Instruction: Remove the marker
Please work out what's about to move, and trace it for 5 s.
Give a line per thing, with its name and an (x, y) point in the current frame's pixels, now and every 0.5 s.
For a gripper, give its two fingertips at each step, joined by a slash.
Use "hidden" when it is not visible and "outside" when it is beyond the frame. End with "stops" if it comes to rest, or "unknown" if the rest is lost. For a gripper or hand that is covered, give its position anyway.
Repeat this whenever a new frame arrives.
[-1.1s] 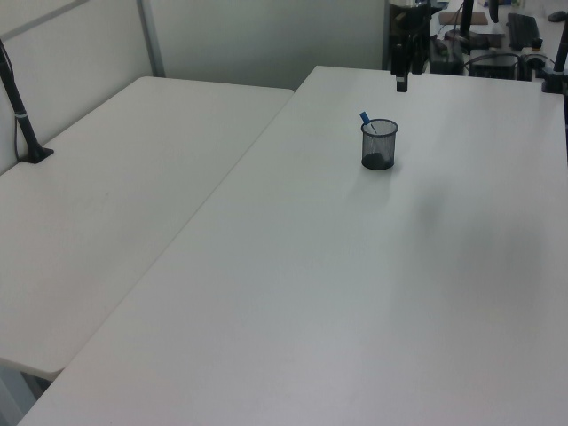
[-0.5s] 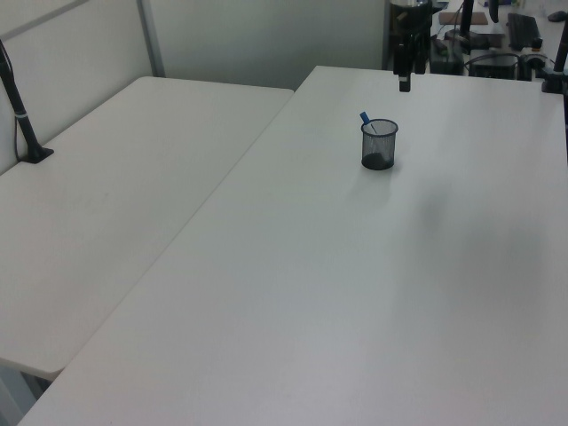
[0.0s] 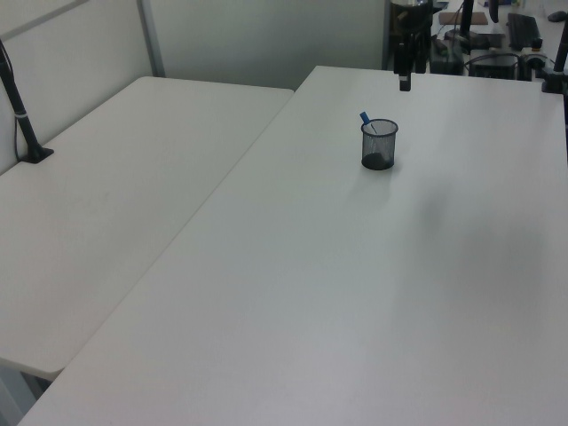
white marker with blue cap: (374, 138) (374, 138) (374, 138) (374, 138) (374, 138) (374, 138) (374, 138) (373, 138) (372, 133) (371, 112) (376, 74)
gripper: (419, 74)/(405, 90) (420, 73)/(406, 89) (404, 78)/(387, 93) (397, 82)/(379, 94) (380, 94)/(363, 103) (375, 108)/(360, 116) (368, 118)/(360, 122) (366, 119)/(362, 121) (366, 118)/(362, 120) (359, 94)/(356, 96) (367, 46)/(363, 47)

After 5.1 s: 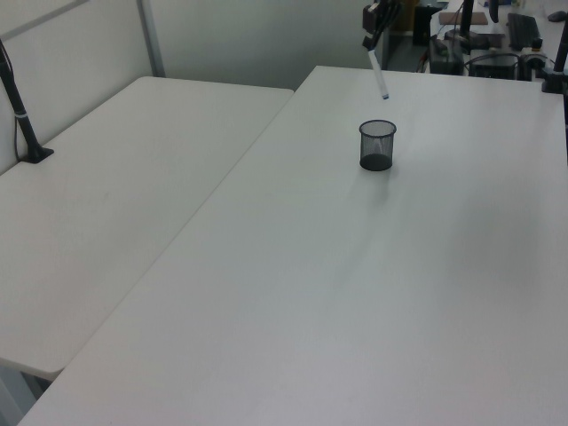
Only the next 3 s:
white marker with blue cap: (376, 69) (401, 130) (404, 186) (408, 212) (408, 224) (407, 229) (406, 232)
gripper: (371, 46)/(367, 47) (385, 109)/(382, 111) (381, 179)/(379, 182) (384, 201)/(382, 205) (384, 197)/(379, 211) (380, 138)/(368, 156) (400, 80)/(385, 94)

